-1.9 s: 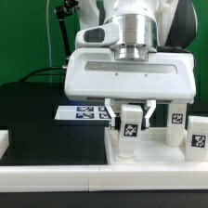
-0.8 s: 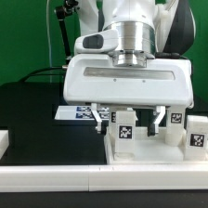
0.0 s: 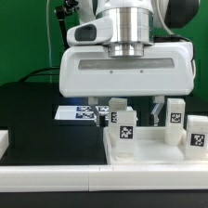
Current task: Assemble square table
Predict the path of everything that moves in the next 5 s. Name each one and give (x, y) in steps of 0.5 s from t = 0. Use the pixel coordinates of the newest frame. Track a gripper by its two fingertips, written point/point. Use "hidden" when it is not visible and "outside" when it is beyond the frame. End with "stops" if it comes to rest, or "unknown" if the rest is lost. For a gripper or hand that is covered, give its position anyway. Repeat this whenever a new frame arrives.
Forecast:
white table leg: (126, 135) (126, 135) (131, 135) (130, 135) (130, 136) (129, 136) (128, 136) (127, 136) (125, 137) (128, 137) (129, 137)
gripper: (104, 126)/(147, 125) (113, 131)/(156, 128) (121, 130)/(142, 130) (121, 130)/(140, 132) (121, 135)/(129, 141) (125, 131)/(141, 141) (120, 129)/(155, 137) (103, 130)/(146, 128) (113, 130)/(134, 130) (116, 130)/(129, 133) (120, 128)/(126, 133)

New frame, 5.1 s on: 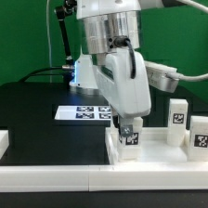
gripper: (120, 128)/(125, 134) (117, 130)/(149, 137) (109, 133)/(153, 133) (121, 133)/(141, 134) (123, 132)/(136, 136) (125, 132)/(131, 138) (114, 133)/(148, 137) (111, 136)/(153, 133) (121, 135)/(142, 134) (121, 134)/(138, 137) (125, 134)/(134, 139)

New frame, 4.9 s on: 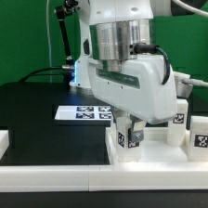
gripper: (124, 134)/(134, 139) (131, 134)/(131, 140) (127, 131)/(147, 141) (114, 133)/(152, 138) (114, 134)/(154, 135) (121, 134)/(138, 136) (126, 132)/(132, 137) (128, 132)/(128, 138) (130, 131)/(125, 138) (143, 118)/(132, 131) (151, 88)/(141, 96)

